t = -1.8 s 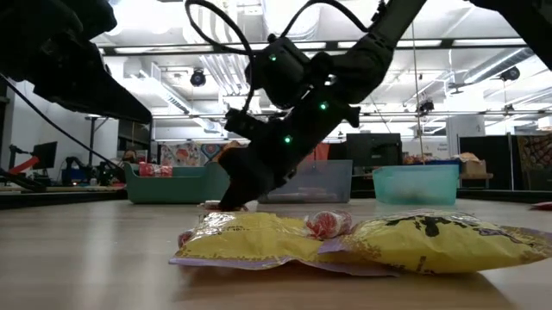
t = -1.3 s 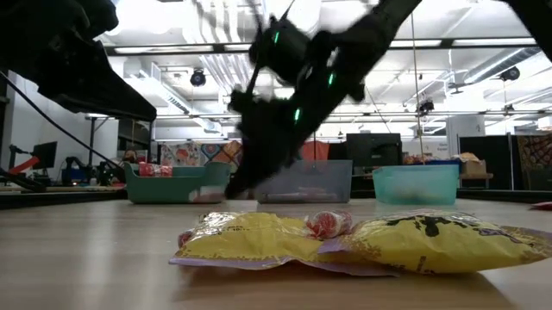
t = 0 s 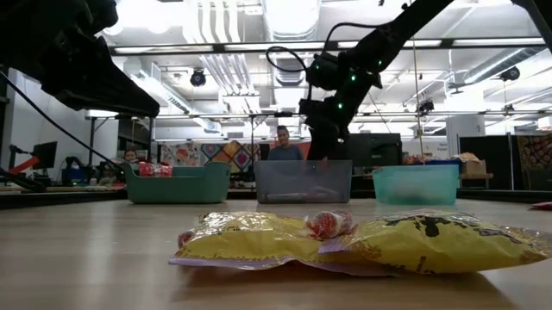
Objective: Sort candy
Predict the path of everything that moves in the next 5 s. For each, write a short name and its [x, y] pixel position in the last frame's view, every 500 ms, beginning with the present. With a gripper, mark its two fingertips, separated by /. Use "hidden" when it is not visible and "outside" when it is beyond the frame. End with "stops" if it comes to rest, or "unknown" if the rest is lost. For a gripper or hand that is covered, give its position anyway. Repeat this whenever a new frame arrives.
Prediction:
small wrapped candy roll: [323, 164] [317, 182] [314, 192] stops
red Skittles packet: [544, 207] [544, 207] [544, 207] [544, 207] [544, 207] [542, 207] [530, 207] [511, 206] [500, 206] [499, 206] [367, 213]
robot's left gripper: [156, 112]/[156, 109] [160, 104]/[160, 100] [161, 101]/[161, 97] [162, 100]/[162, 96] [167, 88]/[166, 84] [167, 87]/[167, 83] [170, 83]/[170, 78] [174, 74]/[174, 65] [174, 74]/[174, 61] stops
robot's right gripper: [309, 161]/[314, 160] [318, 102]/[324, 114] [434, 91]/[437, 103] [520, 147]/[523, 140] outside outside [544, 209]/[544, 209] [398, 153]/[398, 153] [440, 190]/[440, 190] [502, 193]/[502, 193] [383, 205]/[383, 205]

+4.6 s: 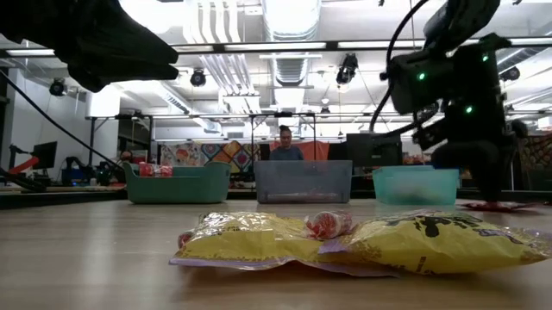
red Skittles packet: [499, 206] [335, 214] [289, 214] [283, 214] [282, 213] [279, 212] [278, 212] [279, 212] [280, 212] [281, 211] [276, 207]
robot's left gripper: [175, 72]/[175, 59] [176, 70]/[176, 57] [178, 80]/[180, 65] [219, 143]/[228, 127] [236, 194]/[252, 182] [246, 208]/[261, 201] [254, 209]/[267, 196] [246, 220]/[255, 221] [246, 221]/[255, 222] [249, 220]/[250, 220] [250, 213]/[250, 213]
robot's right gripper: [495, 201]/[495, 201] [349, 180]/[350, 180] [323, 155]/[323, 155] [329, 190]/[329, 190] [321, 221]/[321, 221] [318, 219]/[318, 219] [316, 218]/[316, 218] [316, 218]/[316, 218] [315, 217]/[315, 217] stops

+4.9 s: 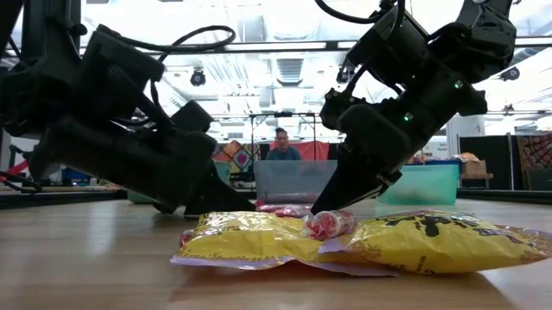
red Skittles packet: [279, 210] [263, 196] [238, 200] [217, 204] [212, 215] [214, 215] [210, 210] [209, 208] [211, 197] [203, 168] [172, 136]
robot's left gripper: [250, 216]/[250, 216] [247, 182]/[247, 182] [226, 177]/[226, 177] [206, 192]/[206, 192] [179, 182]/[177, 177] [189, 219]/[193, 214] [202, 219]/[212, 211] [201, 219]/[210, 211] [204, 210]/[205, 210] [203, 149]/[203, 149] [169, 131]/[169, 131]
robot's right gripper: [315, 216]/[315, 216] [313, 188]/[313, 188] [313, 182]/[313, 182] [302, 174]/[302, 175] [294, 172]/[294, 172] [284, 193]/[284, 193] [247, 224]/[247, 224] [245, 228]/[245, 228] [259, 210]/[259, 210] [276, 146]/[276, 146] [273, 140]/[273, 140]

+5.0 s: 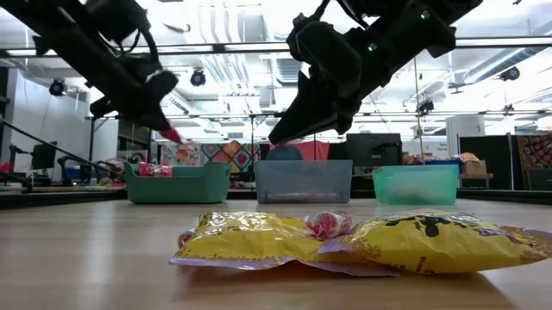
small wrapped candy roll: [329, 225] [329, 225] [329, 225] [329, 225] [329, 225] [329, 225] [329, 225] [329, 225] [304, 216] [301, 201] [300, 108]
yellow candy packet: [257, 240] [257, 240] [257, 240] [257, 240] [257, 240] [257, 240] [257, 240] [257, 240] [243, 240] [248, 232] [248, 232]
yellow candy packet: [438, 244] [438, 244] [438, 244] [438, 244] [438, 244] [438, 244] [438, 244] [438, 244] [423, 234] [390, 229] [390, 229]
small wrapped candy roll: [193, 239] [193, 239] [193, 239] [193, 239] [193, 239] [193, 239] [193, 239] [193, 239] [171, 240] [161, 233] [161, 233]
robot's left gripper: [169, 131]/[169, 131] [155, 152]/[159, 152] [160, 139]/[168, 139] [174, 120]/[179, 115] [183, 103]/[184, 92] [182, 124]/[181, 109] [191, 111]/[189, 91] [193, 108]/[192, 89] [193, 108]/[192, 89] [194, 106]/[193, 87] [197, 77]/[193, 56]
robot's right gripper: [273, 140]/[273, 140] [273, 140]/[273, 140] [275, 143]/[275, 143] [279, 139]/[279, 140] [283, 81]/[283, 81] [343, 96]/[343, 96] [342, 125]/[341, 125] [340, 171]/[319, 167] [331, 243]/[312, 231] [309, 211]/[305, 209] [301, 115]/[301, 114]

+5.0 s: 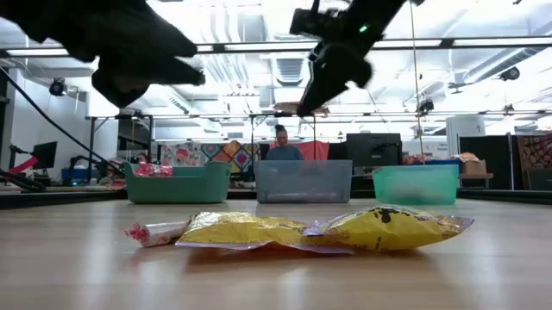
red Skittles packet: hidden hidden hidden hidden hidden hidden hidden hidden hidden [470, 101] [376, 132]
robot's left gripper: [197, 77]/[193, 56] [201, 47]/[199, 28] [186, 89]/[185, 72] [173, 124]/[169, 107] [190, 103]/[185, 85] [193, 95]/[186, 78] [193, 96]/[185, 81] [193, 96]/[185, 81] [202, 93]/[198, 79] [214, 69]/[211, 51] [241, 32]/[243, 6]
robot's right gripper: [301, 115]/[301, 114] [317, 157]/[318, 157] [307, 122]/[312, 130] [344, 71]/[347, 88] [507, 76]/[504, 94] outside outside outside outside [523, 97]/[523, 97] [370, 30]/[370, 30]

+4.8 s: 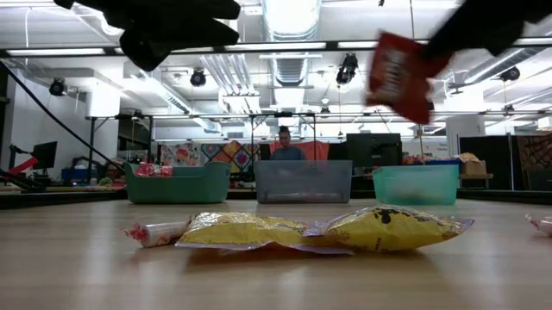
red Skittles packet: [405, 76] [331, 217] [331, 217] [331, 217] [324, 216] [301, 205] [271, 176] [267, 199] [267, 208] stops
robot's left gripper: [234, 34]/[234, 14] [243, 30]/outside [248, 92]/[252, 70] [287, 168]/[296, 165] [287, 195]/[290, 194] [258, 114]/[260, 112] [214, 106]/[215, 101] [231, 143]/[238, 129] [244, 178]/[256, 172] [259, 201]/[266, 206] [257, 211]/[261, 214]
robot's right gripper: [422, 60]/[422, 60] [326, 17]/[326, 17] [342, 145]/[342, 145] [351, 174]/[365, 188] [328, 215]/[347, 229] [311, 207]/[314, 208] [283, 166]/[283, 166] [274, 141]/[274, 141] [279, 159]/[279, 159] [286, 173]/[287, 173] [286, 173]/[286, 173]

